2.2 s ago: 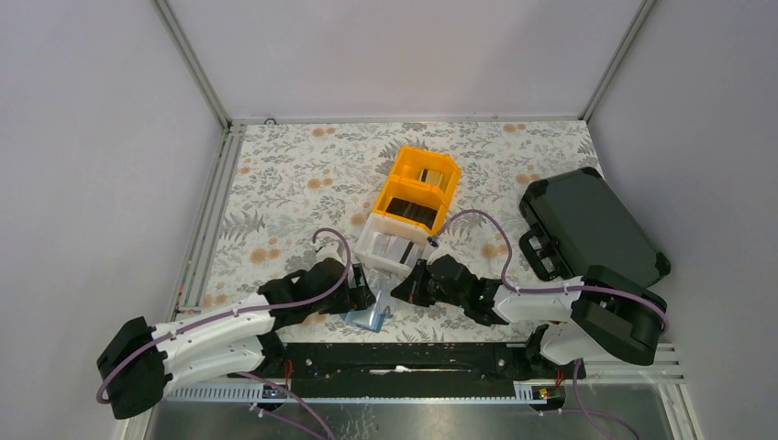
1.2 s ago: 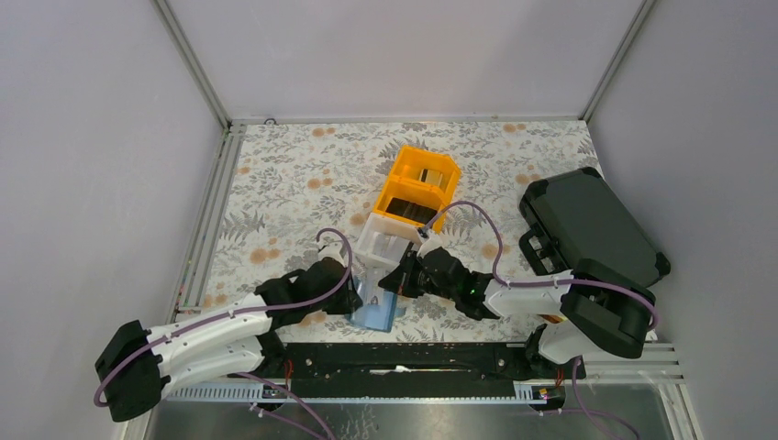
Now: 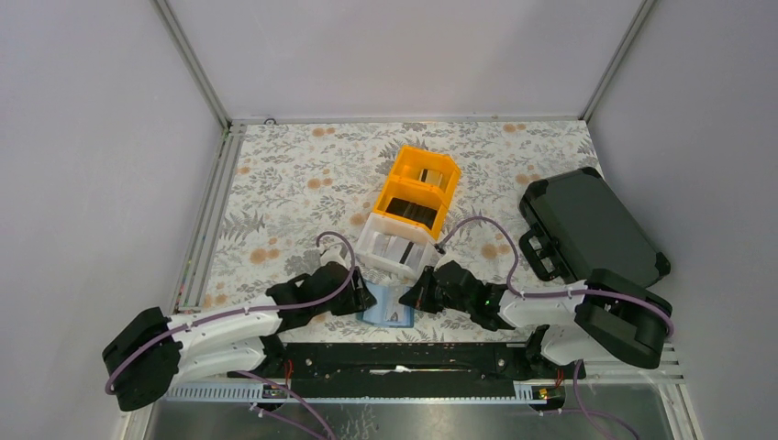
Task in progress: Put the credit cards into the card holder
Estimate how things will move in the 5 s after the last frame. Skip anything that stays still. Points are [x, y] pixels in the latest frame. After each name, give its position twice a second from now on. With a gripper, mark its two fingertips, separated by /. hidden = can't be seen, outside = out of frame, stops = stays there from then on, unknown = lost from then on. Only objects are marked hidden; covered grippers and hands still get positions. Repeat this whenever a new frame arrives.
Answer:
silver credit card: [395, 308] [393, 306] [390, 304] [388, 303] [386, 303] [385, 304] [384, 304] [382, 304] stops
robot's left gripper: [358, 303]/[374, 300] [353, 301]/[367, 299] [351, 303]/[358, 303] [352, 303]/[357, 303] [352, 303]/[357, 303] [353, 303]/[357, 303] [353, 303]/[357, 303] [353, 303]/[357, 303] [353, 304]/[357, 303] stops
robot's right gripper: [400, 299]/[400, 299] [397, 298]/[397, 298] [394, 296]/[394, 296] [392, 297]/[392, 297] [391, 294]/[391, 294] [387, 297]/[387, 297] [389, 298]/[389, 298] [386, 297]/[386, 297] [384, 300]/[384, 300] stops

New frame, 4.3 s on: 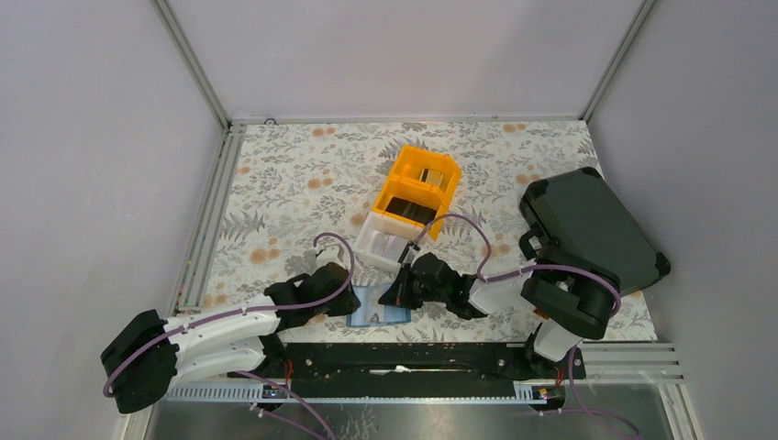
blue card holder: [378, 305] [379, 306] [388, 307] [396, 308] stops
silver credit card: [377, 305] [374, 306] [383, 307] [392, 309] [397, 306] [397, 306] [394, 307] [388, 307] stops
robot's left gripper: [353, 304]/[358, 303] [352, 304]/[364, 303] [351, 304]/[363, 303] [353, 305]/[363, 303] [360, 306]/[370, 305] [366, 304]/[375, 302] [368, 305]/[373, 304] [368, 305]/[373, 304] [362, 304]/[373, 302] [341, 289]/[368, 283] [335, 249]/[365, 240]
robot's right gripper: [380, 301]/[380, 301] [379, 302]/[381, 302] [382, 301]/[391, 303] [385, 300]/[399, 302] [390, 295]/[407, 295] [393, 295]/[409, 294] [390, 297]/[404, 296] [382, 301]/[394, 300] [377, 304]/[393, 302] [381, 288]/[405, 280] [408, 243]/[430, 241]

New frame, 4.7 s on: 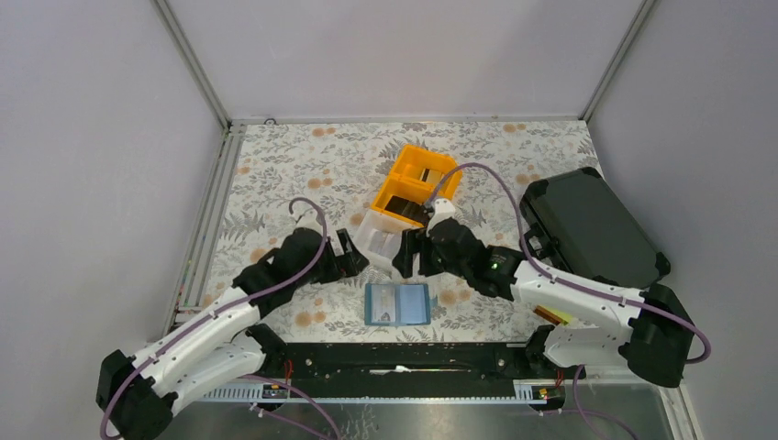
robot's left gripper: [337, 268]/[367, 261] [339, 241]/[365, 236] [345, 233]/[365, 233] [359, 238]/[371, 238] [366, 244]/[375, 244] [365, 243]/[375, 243] [364, 238]/[374, 239] [369, 223]/[379, 223] [376, 233]/[386, 232] stops
robot's right gripper: [394, 262]/[420, 255] [401, 243]/[420, 242] [388, 237]/[409, 236] [392, 239]/[417, 241] [397, 238]/[421, 240] [400, 236]/[419, 238] [398, 226]/[418, 229] [397, 221]/[416, 224] [402, 229]/[421, 233] stops

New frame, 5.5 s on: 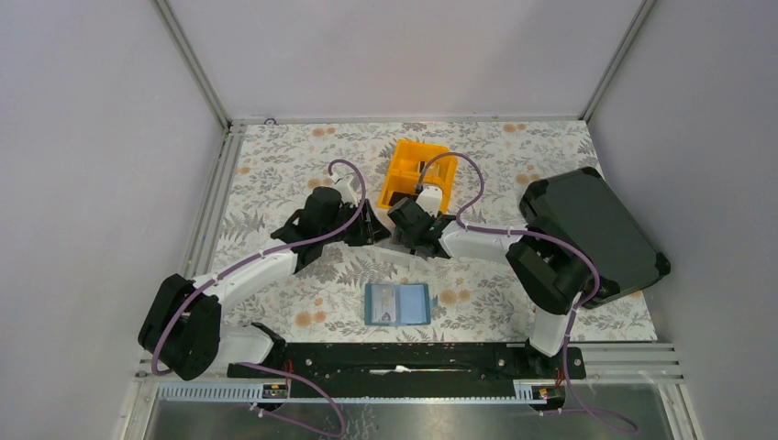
robot's right gripper: [401, 235]/[420, 238] [401, 235]/[421, 239] [401, 235]/[421, 239] [401, 235]/[419, 238] [400, 214]/[418, 218] [400, 211]/[418, 215] stops

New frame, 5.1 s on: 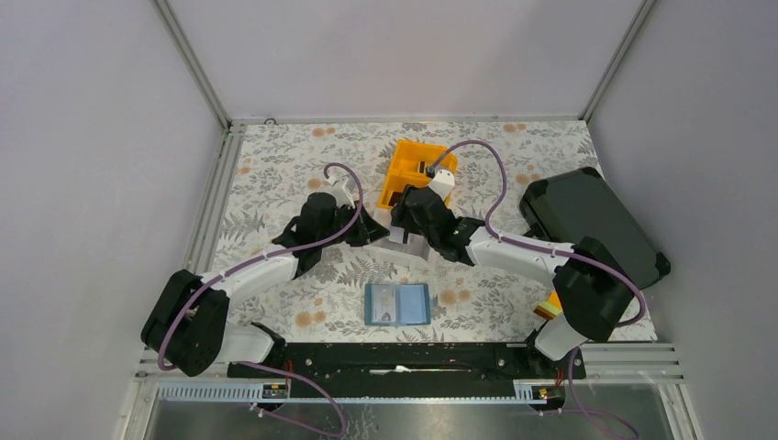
silver credit card: [401, 233] [401, 235] [401, 236] [401, 236] [401, 237] [404, 239] [405, 239] [408, 241] [415, 242] [424, 228] [422, 215]
robot's left gripper: [388, 231]/[388, 231] [388, 232]/[389, 232] [387, 232]/[388, 232] [387, 235]/[388, 235] [386, 235]/[387, 235] [381, 237]/[382, 237] [378, 236]/[379, 236] [376, 239]/[378, 238] [367, 226]/[387, 224] [360, 218]/[384, 215] [391, 236]/[400, 225]
robot's right gripper: [394, 210]/[412, 214] [395, 211]/[413, 215] [393, 212]/[411, 218] [395, 216]/[413, 224] [397, 215]/[413, 224] [402, 220]/[418, 229] [408, 223]/[419, 229] [419, 230]/[419, 230] [430, 225]/[430, 225] [437, 202]/[437, 202] [432, 197]/[432, 197]

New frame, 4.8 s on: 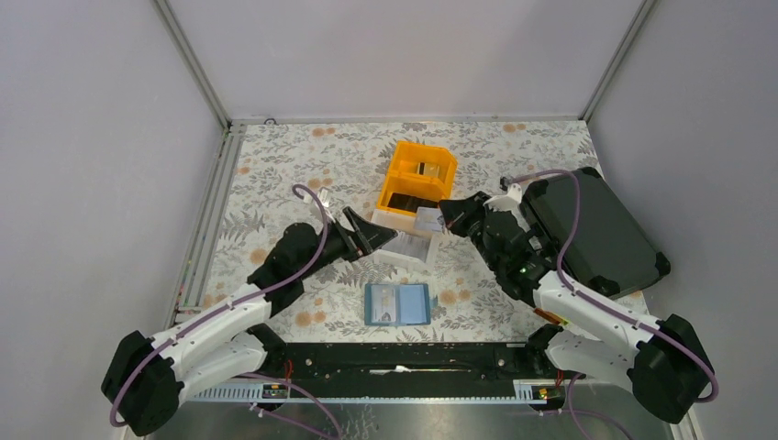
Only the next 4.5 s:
silver credit card: [429, 220] [415, 212] [409, 216] [405, 236] [402, 265] [402, 282] [399, 283] [389, 292] [382, 302] [383, 300]
robot's left gripper: [380, 237]/[395, 230] [400, 230]/[403, 218] [404, 219]/[404, 217] [397, 231]/[397, 230] [398, 267]/[399, 267] [396, 276]/[399, 278] [397, 276]/[398, 276] [384, 294]/[384, 294] [379, 314]/[380, 314] [384, 311]/[384, 311]
robot's right gripper: [441, 201]/[441, 201] [426, 191]/[426, 191] [421, 197]/[421, 197] [431, 206]/[446, 212] [410, 250]/[416, 249] [401, 265]/[401, 265] [402, 257]/[402, 257] [422, 267]/[434, 266] [438, 298]/[452, 298] [432, 297]/[449, 297]

